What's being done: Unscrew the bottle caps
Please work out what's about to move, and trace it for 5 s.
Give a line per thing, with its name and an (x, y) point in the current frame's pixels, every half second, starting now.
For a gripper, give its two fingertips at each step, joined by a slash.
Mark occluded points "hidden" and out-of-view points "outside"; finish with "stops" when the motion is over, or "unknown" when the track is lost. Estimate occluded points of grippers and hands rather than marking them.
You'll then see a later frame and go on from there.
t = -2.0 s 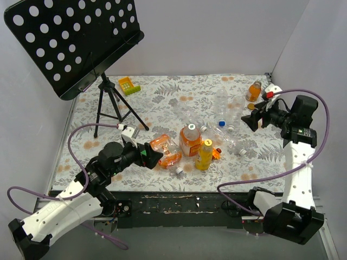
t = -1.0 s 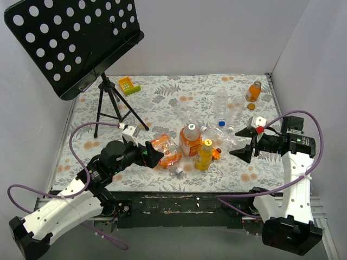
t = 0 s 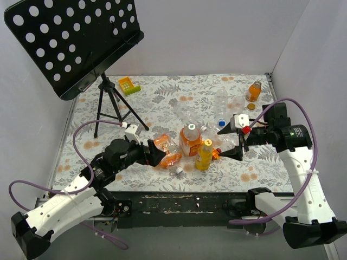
clear plastic bottle with orange label: (167, 153) (167, 153) (167, 153) (165, 153) (163, 154) (160, 155) (156, 152) (148, 152) (160, 142) (173, 141) (182, 145)
robot's left gripper: (149, 148)/(165, 152) (148, 149)/(164, 152) (139, 145)/(157, 146) (130, 146)/(148, 144) (127, 147)/(144, 144) (128, 147)/(145, 144) (127, 147)/(145, 145) (127, 137)/(142, 144) (128, 127)/(141, 141) (167, 116)/(182, 124) (174, 121)/(185, 128)
robot's right gripper: (217, 154)/(217, 134) (205, 160)/(200, 141) (184, 175)/(178, 159) (179, 180)/(182, 164) (176, 176)/(185, 163) (173, 172)/(179, 165) (175, 166)/(179, 161) (168, 163)/(169, 156) (181, 138)/(180, 130) (199, 141)/(197, 133) (211, 141)/(209, 133)

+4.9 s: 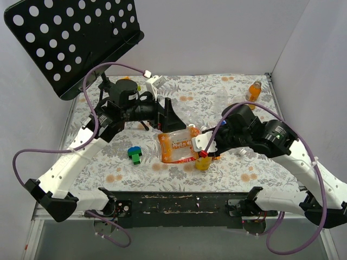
clear plastic bottle with orange label: (182, 145) (182, 143) (182, 140) (183, 138) (182, 140) (182, 142) (180, 143) (170, 143) (163, 137) (161, 131) (161, 127)
white bottle cap with blue top: hidden hidden hidden hidden hidden hidden hidden (191, 128) (184, 119) (181, 113) (181, 108)
robot's left gripper: (174, 119)/(186, 126) (184, 128)/(188, 132) (182, 130)/(187, 134) (180, 127)/(188, 133) (184, 129)/(189, 136) (188, 136)/(190, 139) (187, 137)/(189, 140) (175, 131)/(177, 138) (161, 124)/(165, 132) (160, 121)/(165, 128) (158, 116)/(164, 123)
robot's right gripper: (208, 144)/(206, 136) (211, 136)/(210, 128) (212, 135)/(210, 127) (208, 137)/(206, 129) (205, 139)/(203, 131) (206, 140)/(203, 133) (205, 141)/(201, 127) (208, 130)/(209, 106) (202, 124)/(208, 106) (200, 120)/(203, 104) (199, 116)/(202, 100)

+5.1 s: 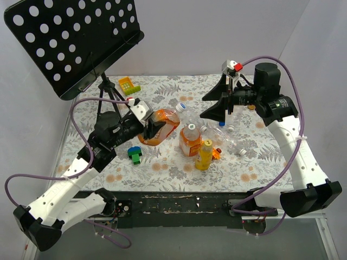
clear plastic bottle with orange label: (161, 126) (165, 122) (169, 119) (169, 121) (167, 125) (164, 140) (163, 144) (162, 147) (161, 142) (167, 135) (172, 132)
white bottle cap with blue top: (181, 107) (186, 105) (191, 105) (192, 108) (191, 113) (190, 129) (188, 133) (186, 136) (185, 129) (192, 120) (197, 118)
robot's left gripper: (160, 114)/(166, 121) (164, 110)/(170, 117) (170, 109)/(174, 116) (171, 110)/(175, 118) (171, 113)/(175, 121) (170, 135)/(171, 141) (167, 137)/(169, 143) (166, 139)/(168, 146) (164, 132)/(167, 139) (172, 125)/(176, 132) (176, 121)/(180, 128)
robot's right gripper: (200, 114)/(202, 99) (201, 111)/(203, 99) (196, 110)/(197, 104) (192, 110)/(192, 106) (191, 112)/(191, 108) (190, 136)/(187, 129) (187, 138)/(184, 132) (199, 135)/(196, 118) (204, 130)/(203, 113) (203, 121)/(202, 109) (199, 115)/(200, 105)

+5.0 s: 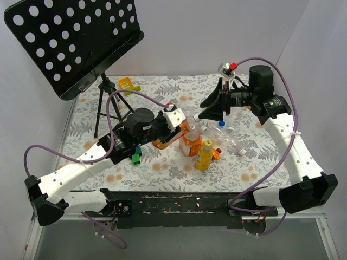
clear plastic bottle with orange label: (172, 132) (172, 131) (172, 130) (170, 132) (167, 135) (164, 138) (168, 134) (170, 132) (170, 132) (167, 136) (166, 138)
white bottle cap with blue top: (197, 118) (197, 116) (196, 114) (193, 118) (191, 122) (189, 126) (194, 121) (196, 119) (195, 118) (192, 122) (191, 126)
robot's left gripper: (176, 121)/(180, 128) (176, 119)/(181, 127) (175, 118)/(180, 125) (174, 126)/(177, 133) (171, 132)/(172, 138) (169, 128)/(171, 135) (176, 125)/(179, 132) (176, 122)/(180, 130) (176, 121)/(179, 128) (172, 125)/(174, 132) (171, 130)/(173, 135)
robot's right gripper: (198, 115)/(199, 106) (194, 117)/(198, 108) (195, 114)/(196, 112) (193, 124)/(193, 121) (191, 131)/(189, 126) (199, 126)/(198, 114) (197, 117)/(199, 111) (194, 118)/(197, 114) (194, 117)/(195, 116) (192, 123)/(191, 118) (191, 129)/(190, 123)

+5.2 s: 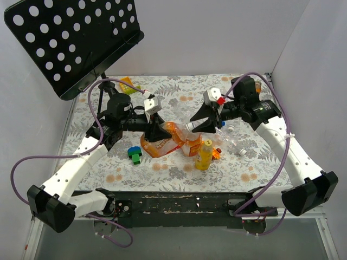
clear plastic bottle with orange label: (165, 139) (162, 140) (167, 137) (169, 134) (168, 138) (167, 141) (164, 142) (161, 144) (161, 143) (165, 143) (171, 144)
robot's left gripper: (170, 129)/(172, 135) (163, 128)/(166, 134) (174, 127)/(176, 134) (173, 124)/(176, 131) (172, 127)/(174, 134) (171, 132)/(172, 138) (169, 132)/(170, 138) (166, 133)/(168, 139) (163, 132)/(165, 139) (172, 135)/(175, 142) (175, 133)/(179, 140)
robot's right gripper: (192, 130)/(190, 120) (197, 123)/(198, 114) (192, 122)/(193, 118) (191, 121)/(191, 120) (192, 128)/(191, 123) (192, 133)/(190, 127) (192, 135)/(189, 125) (199, 135)/(196, 119) (208, 133)/(206, 117) (211, 127)/(210, 114) (211, 125)/(210, 113)

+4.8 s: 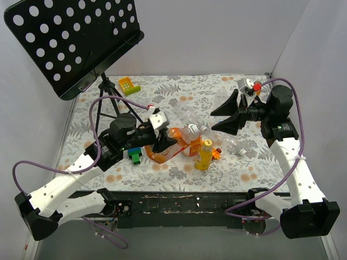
clear plastic bottle with orange label: (169, 144) (174, 144) (177, 143) (179, 141) (179, 140) (178, 140) (176, 143) (173, 145) (171, 148) (170, 150) (168, 151)
white bottle cap with blue top: (194, 130) (199, 129) (201, 128) (202, 125) (202, 124) (201, 124) (201, 124) (200, 125) (200, 126) (202, 124) (205, 122)
robot's left gripper: (174, 134)/(177, 141) (177, 134)/(181, 140) (180, 133)/(184, 140) (183, 132)/(187, 138) (182, 128)/(187, 135) (182, 130)/(187, 137) (176, 134)/(179, 140) (175, 139)/(177, 145) (175, 140)/(176, 145) stops
robot's right gripper: (211, 126)/(211, 113) (210, 121)/(209, 111) (209, 116)/(210, 109) (201, 119)/(202, 114) (200, 121)/(201, 118) (200, 123)/(200, 120) (198, 127)/(197, 122) (198, 129)/(197, 123) (198, 129)/(197, 123) (200, 127)/(199, 121) (204, 125)/(203, 119)

